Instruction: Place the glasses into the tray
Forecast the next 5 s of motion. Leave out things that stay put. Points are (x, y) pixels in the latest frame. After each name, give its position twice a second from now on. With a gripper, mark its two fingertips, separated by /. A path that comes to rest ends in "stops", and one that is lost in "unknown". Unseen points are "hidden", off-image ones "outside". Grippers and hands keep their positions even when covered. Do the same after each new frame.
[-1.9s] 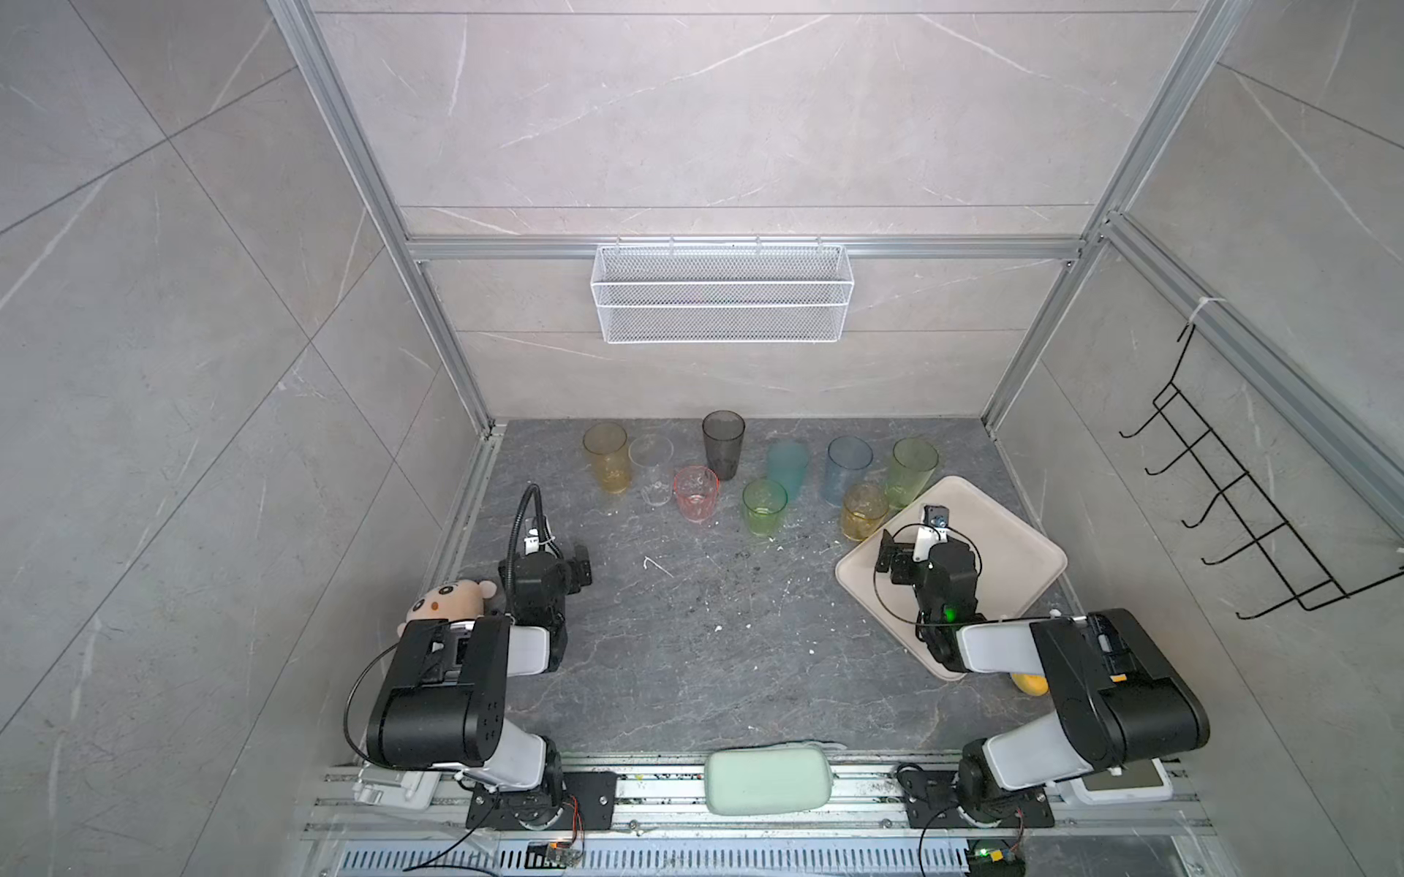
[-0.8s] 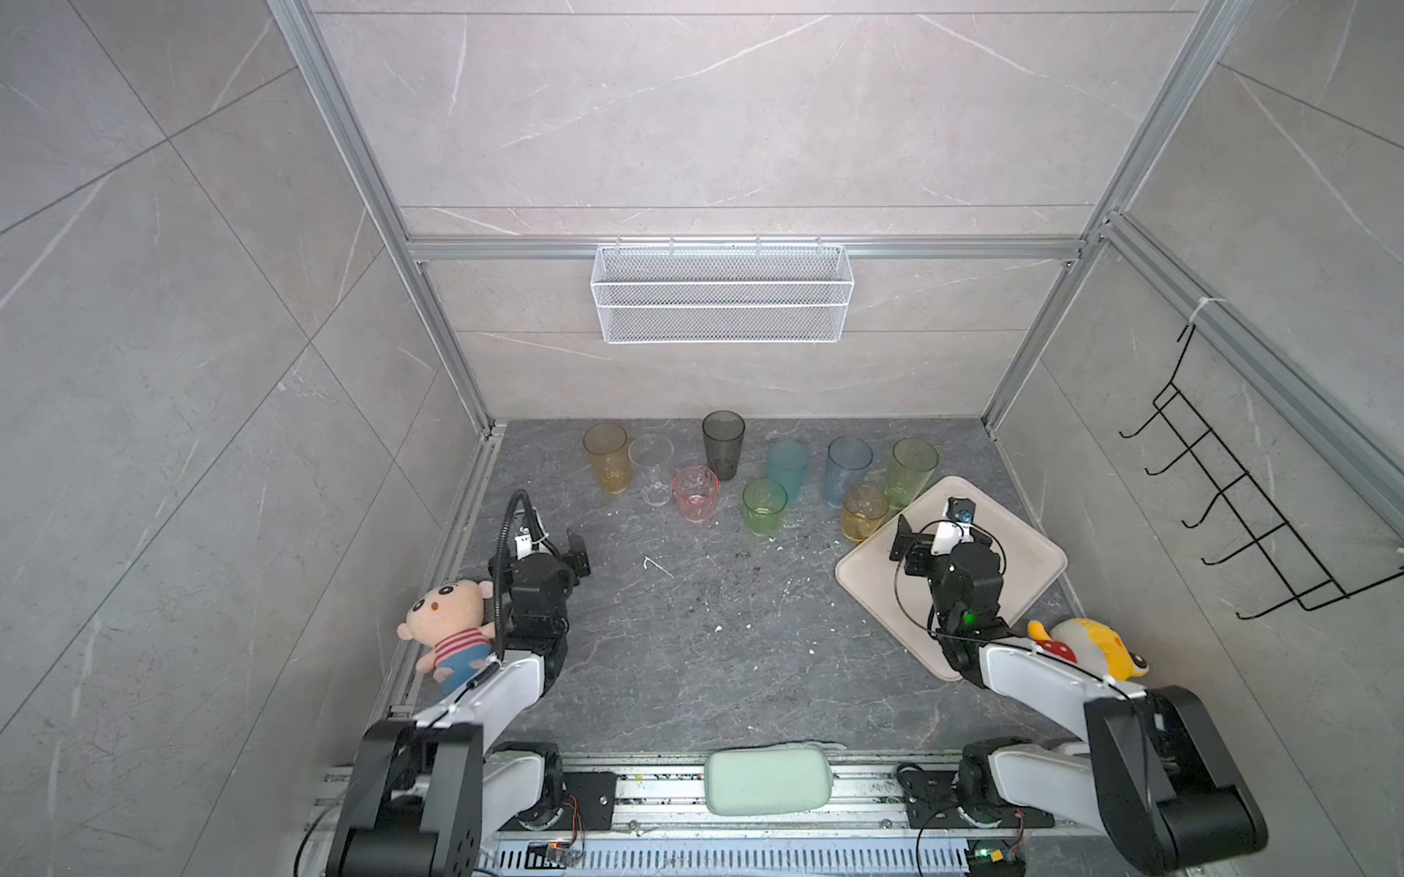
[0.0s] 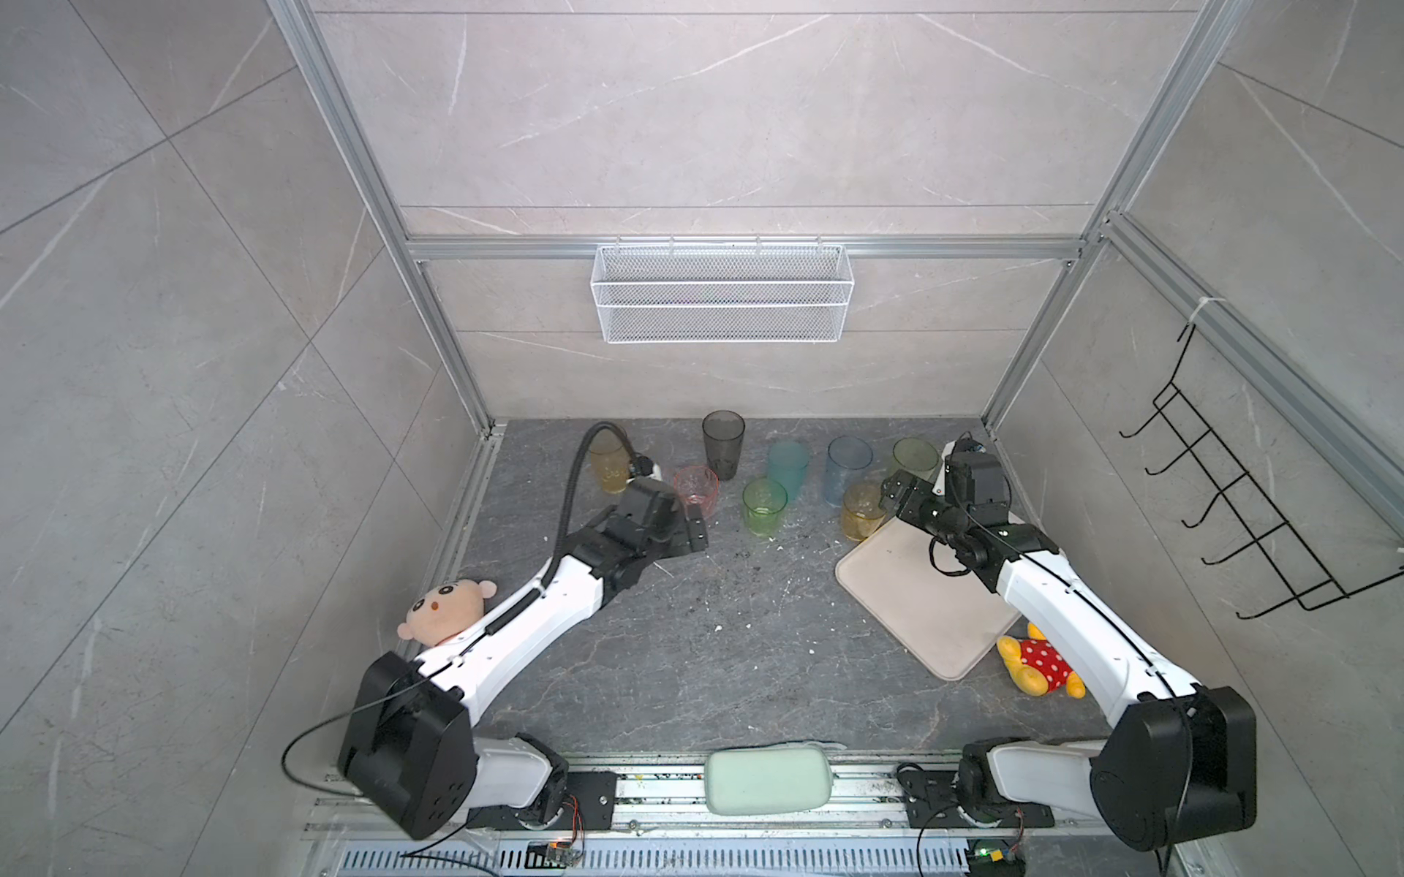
beige tray: (952, 574) (952, 574) (952, 574) (952, 574) (952, 574) (938, 582) (910, 599) (885, 609) (864, 612) (847, 612) (840, 612)
short amber glass: (864, 511) (864, 511) (864, 511) (864, 511) (864, 511) (859, 512) (852, 514) (840, 513) (825, 509) stops
robot's left gripper: (647, 529)/(701, 520) (795, 557)/(851, 562) (835, 584)/(890, 593) (847, 597)/(893, 607) (856, 609)/(889, 616) (844, 609)/(870, 614) (791, 603)/(805, 604) (757, 604)/(765, 603) (736, 595)/(739, 595) (715, 580)/(717, 580) (718, 599)/(737, 602)
robot's right gripper: (883, 484)/(931, 508) (885, 490)/(931, 515) (899, 501)/(946, 531) (908, 502)/(955, 535) (909, 502)/(956, 536) (910, 504)/(957, 537) (904, 506)/(950, 539) stops

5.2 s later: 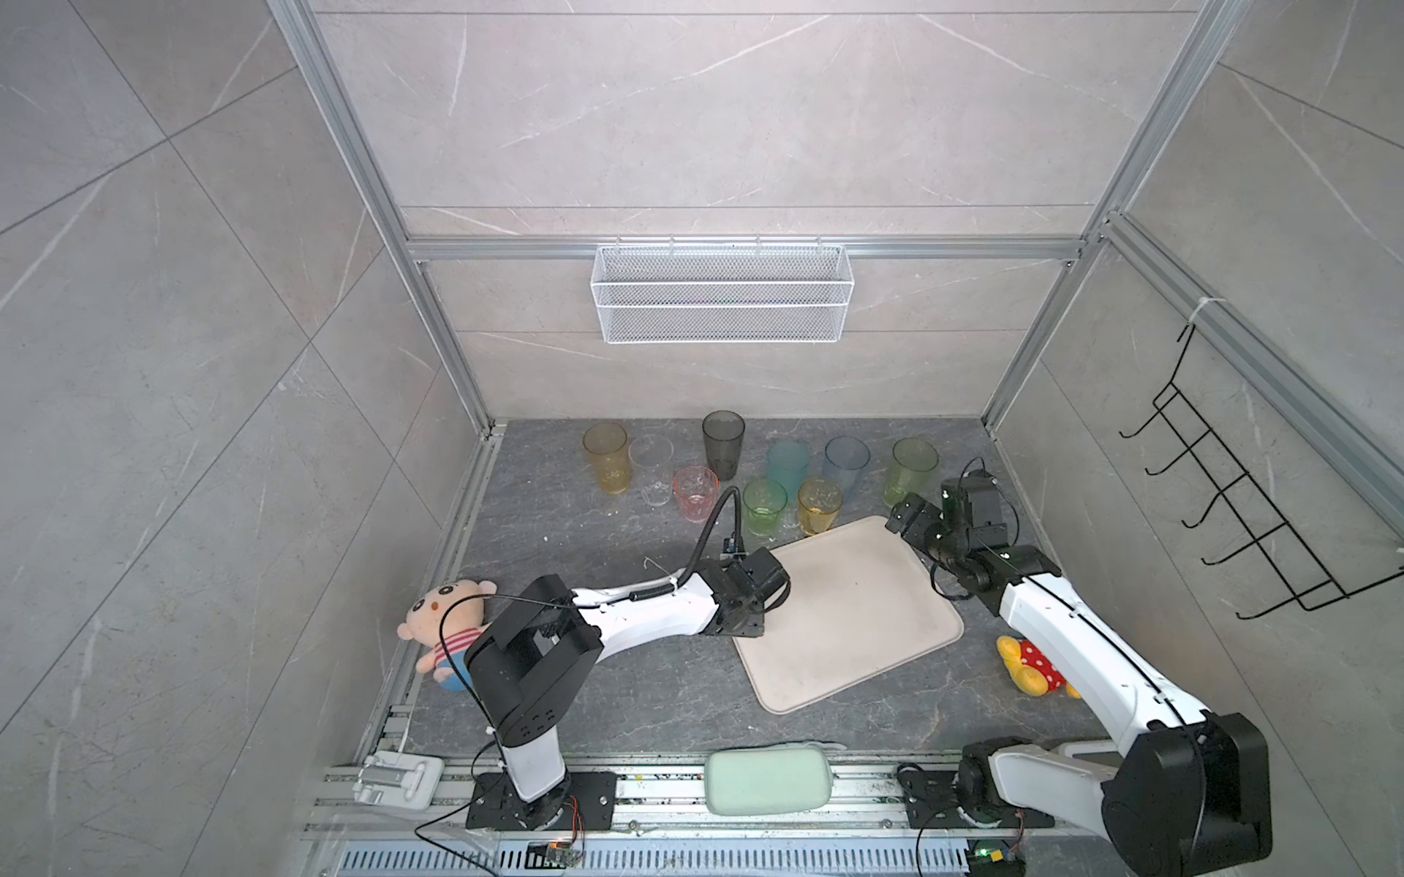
beige tray: (840, 612) (840, 612) (840, 612) (840, 612) (818, 614) (790, 616) (768, 618) stops
robot's left gripper: (723, 616)/(747, 617) (718, 640)/(740, 638) (726, 641)/(738, 639) (732, 639)/(737, 638) (707, 628)/(709, 627) (665, 617)/(666, 617) (657, 613)/(659, 613) (651, 611)/(660, 611) (626, 555)/(654, 552) (553, 486)/(588, 468) (560, 451)/(592, 433)
robot's right gripper: (894, 509)/(940, 540) (891, 507)/(937, 537) (890, 507)/(936, 537) (889, 508)/(935, 538) (888, 508)/(934, 538) (889, 510)/(936, 539) (886, 509)/(932, 537) (884, 507)/(930, 535) (886, 504)/(932, 531) (887, 500)/(935, 524) (840, 510)/(890, 520)

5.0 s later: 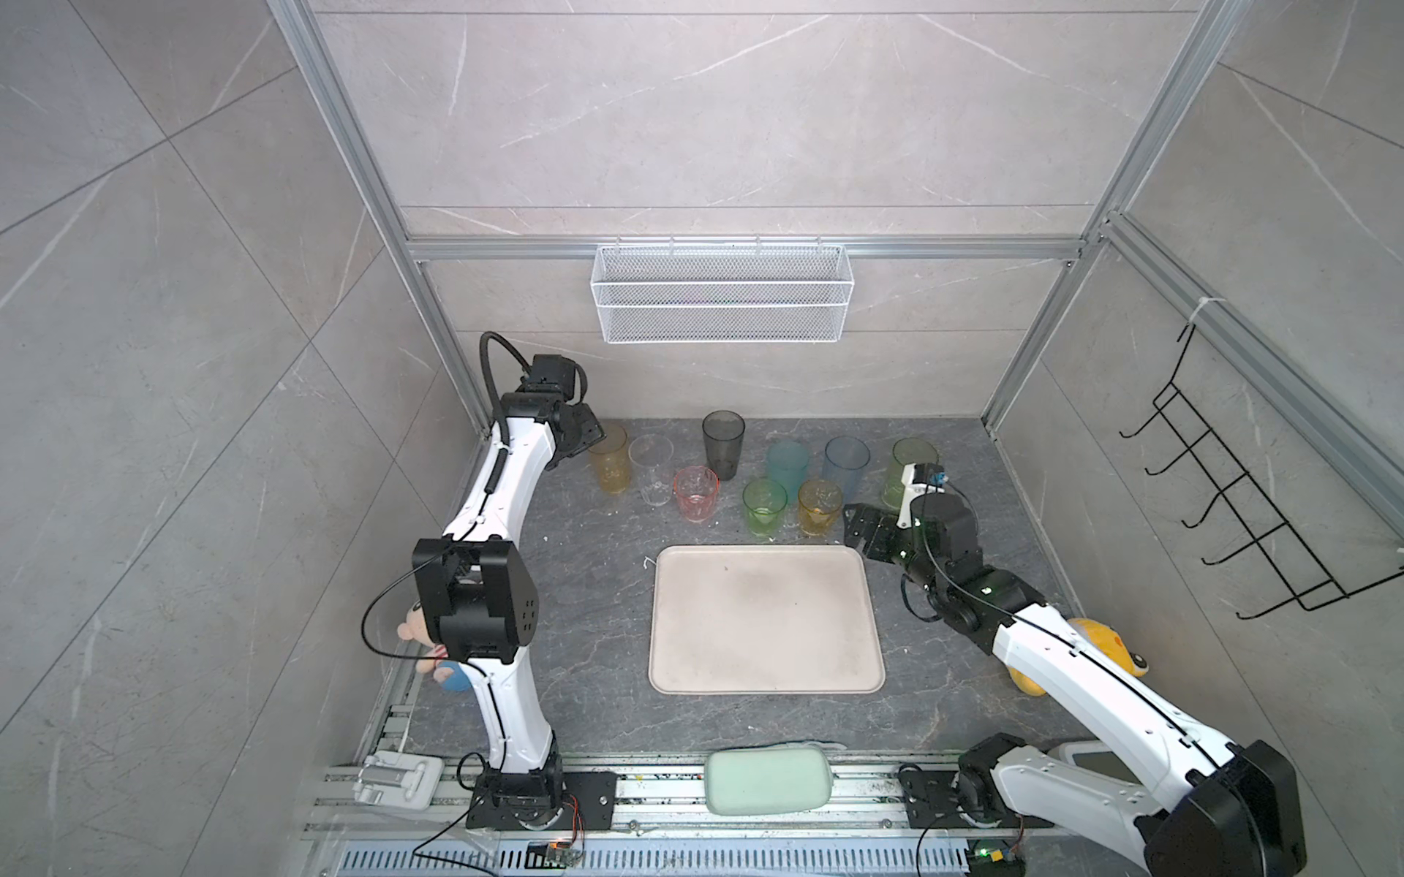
tall amber glass: (608, 458) (608, 458) (608, 458) (610, 463) (610, 465) (613, 460) (607, 477) (624, 509) (658, 544) (670, 545) (680, 544)
robot's left gripper: (559, 452)/(591, 433) (569, 457)/(595, 443) (581, 456)/(591, 451) (584, 455)/(590, 452) (586, 454)/(591, 451) (590, 457)/(592, 456) (574, 470)/(576, 469) (597, 500)/(599, 500) (628, 540)/(631, 540) (647, 539)/(649, 539) (657, 533)/(659, 533)
robot's right gripper: (844, 509)/(895, 520) (783, 531)/(835, 524) (741, 553)/(790, 532) (732, 565)/(780, 541) (732, 556)/(783, 534) (734, 557)/(786, 535) (731, 559)/(782, 537) (735, 558)/(787, 536) (743, 553)/(798, 533) (756, 538)/(812, 526) (764, 537)/(819, 529)

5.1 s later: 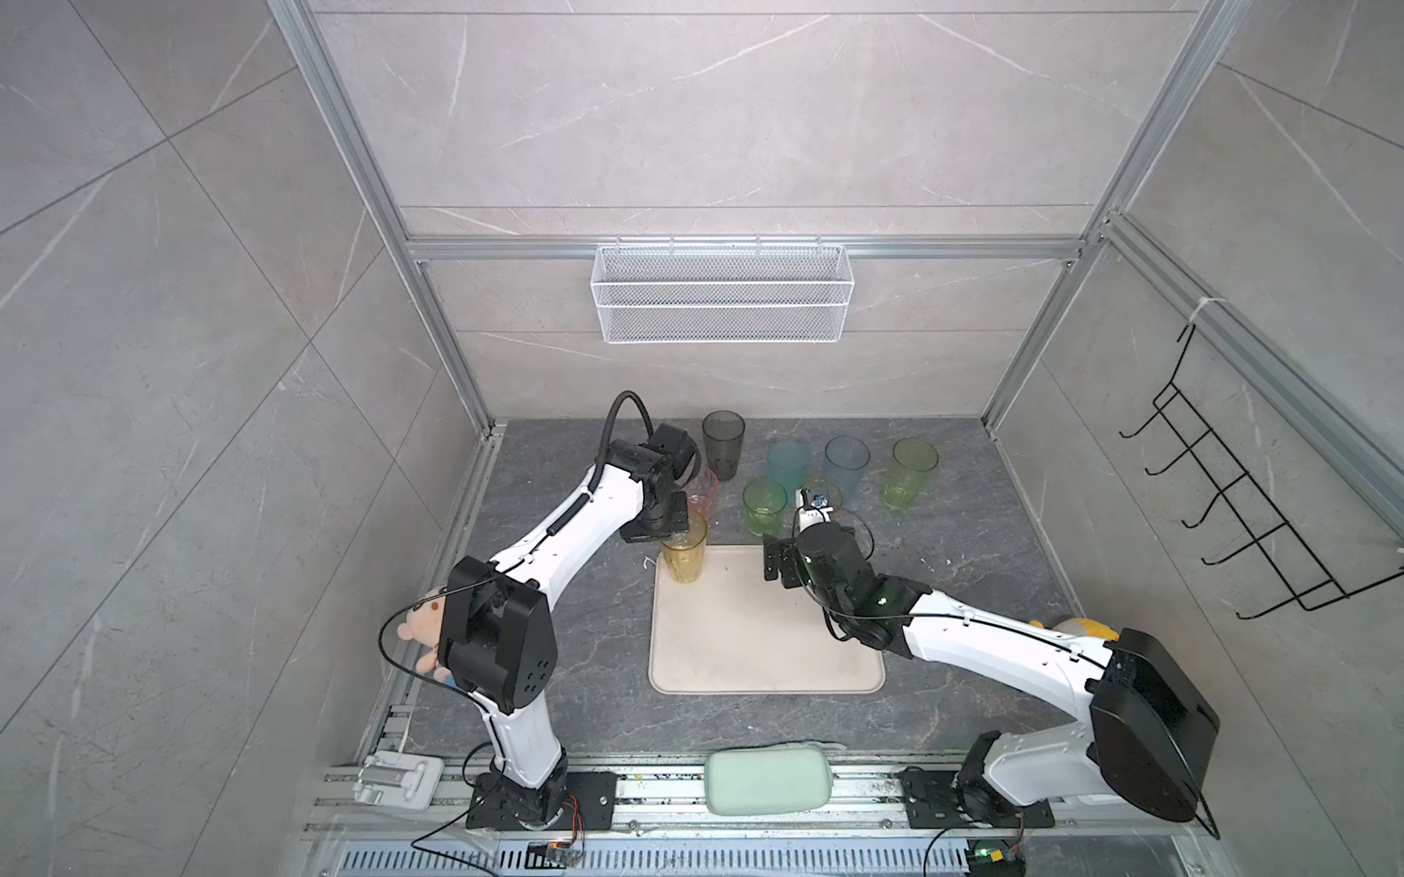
robot's left gripper: (659, 533)/(661, 533) (659, 532)/(665, 531) (660, 528)/(677, 527) (644, 507)/(673, 503) (617, 470)/(656, 462) (592, 450)/(630, 438) (611, 446)/(645, 434) (621, 457)/(648, 447) (629, 462)/(640, 457) (630, 464)/(632, 463) (610, 467)/(612, 467)

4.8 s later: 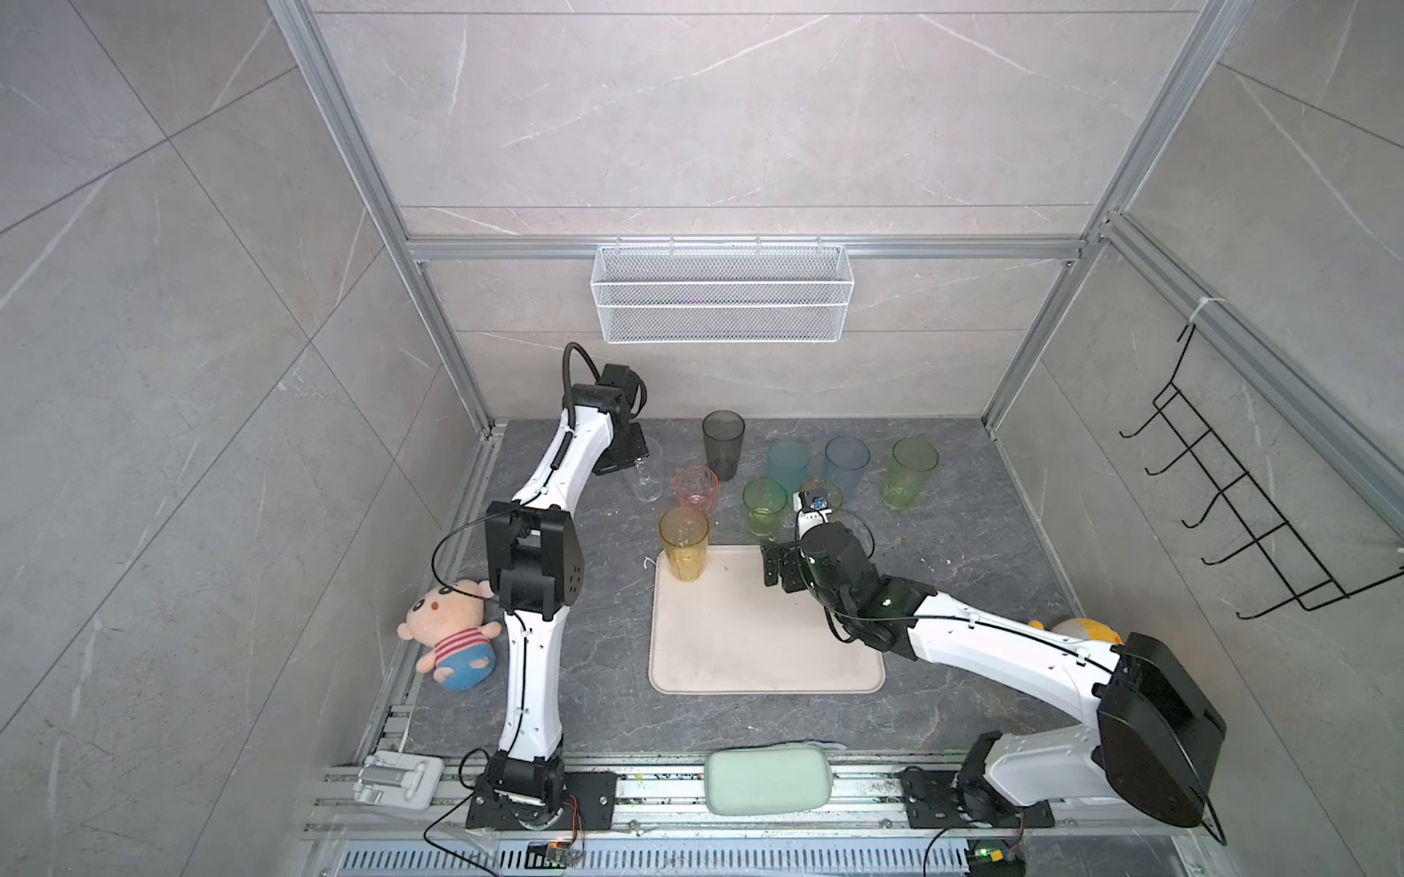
clear glass: (643, 467) (614, 471) (614, 498) (623, 531) (640, 550) (659, 566) (674, 579) stops
robot's left gripper: (620, 464)/(622, 464) (589, 463)/(592, 462) (590, 488)/(593, 488) (599, 519)/(602, 519) (617, 554)/(620, 554) (641, 565)/(644, 565) (650, 570)/(652, 570) (657, 573)/(659, 573) stops

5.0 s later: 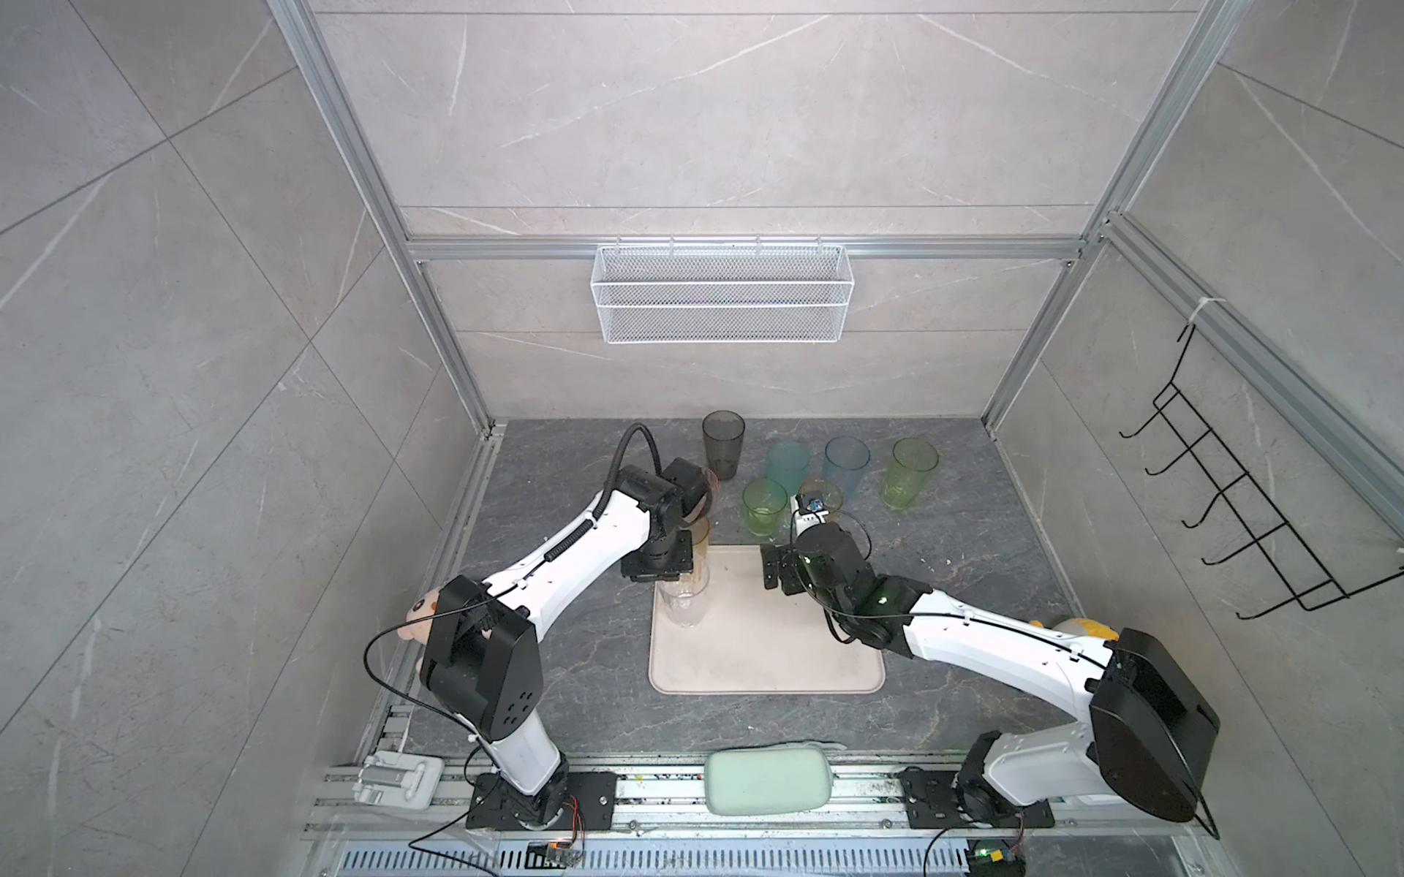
robot's left gripper: (656, 577)/(667, 577) (648, 571)/(672, 569) (627, 531)/(669, 529) (629, 483)/(681, 481) (640, 448)/(689, 442) (662, 438)/(707, 430) (684, 435)/(720, 425) (694, 434)/(722, 426) (699, 431)/(716, 426) stops
robot's right gripper: (761, 548)/(815, 537) (759, 547)/(812, 534) (771, 537)/(827, 527) (785, 530)/(843, 524) stops

